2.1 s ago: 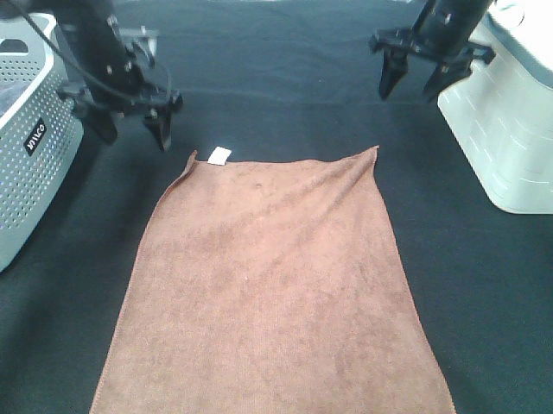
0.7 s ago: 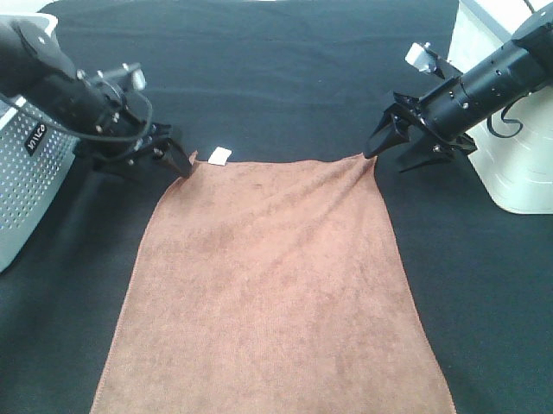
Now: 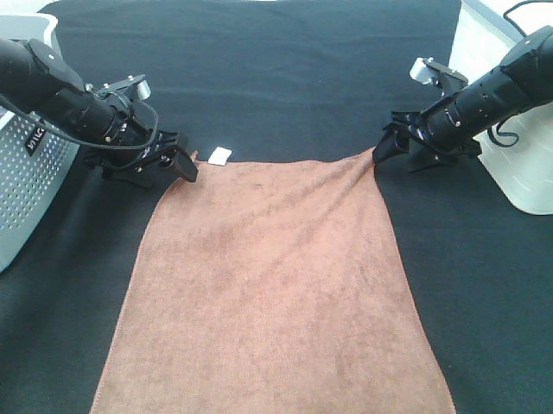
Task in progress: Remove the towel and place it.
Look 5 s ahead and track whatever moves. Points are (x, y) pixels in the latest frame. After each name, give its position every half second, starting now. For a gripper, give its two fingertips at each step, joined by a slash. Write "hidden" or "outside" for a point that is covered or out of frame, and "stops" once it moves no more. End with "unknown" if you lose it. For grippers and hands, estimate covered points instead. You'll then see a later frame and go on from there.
brown towel: (271, 299) (271, 299) (271, 299) (272, 299) (272, 300) (274, 296) (277, 277) (277, 262) (276, 254) (276, 264) (276, 272)
left gripper: (194, 180)/(150, 188) (196, 179)/(153, 187) (215, 182)/(174, 187) (223, 185)/(193, 188) (209, 187)/(205, 191) (204, 165)/(199, 167) (201, 124)/(196, 126) (196, 88)/(191, 90) (192, 68)/(187, 70) (196, 94)/(190, 96) (199, 112)/(194, 115)
right gripper: (374, 161)/(410, 171) (374, 165)/(409, 175) (359, 167)/(390, 174) (352, 169)/(374, 174) (362, 172)/(366, 174) (362, 154)/(366, 157) (364, 110)/(370, 112) (369, 77)/(374, 79) (371, 61)/(375, 64) (365, 82)/(369, 84) (359, 96)/(364, 99)

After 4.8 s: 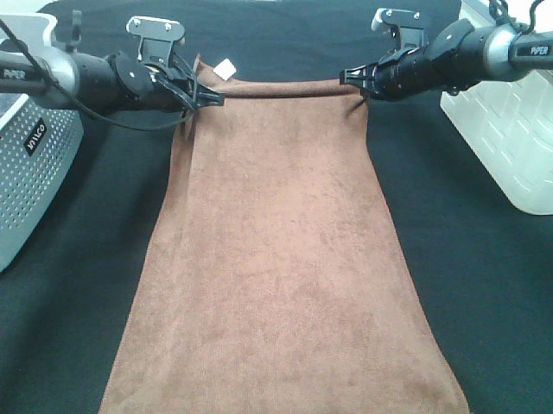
left gripper: (198, 110)/(193, 112) (201, 116)/(195, 119) (205, 123)/(198, 127) (212, 113)/(197, 114) (195, 79)/(158, 80) outside outside outside outside outside outside
right gripper: (361, 94)/(365, 97) (355, 99)/(362, 102) (349, 104)/(358, 108) (340, 95)/(359, 97) (337, 63)/(372, 67) outside outside outside outside outside outside

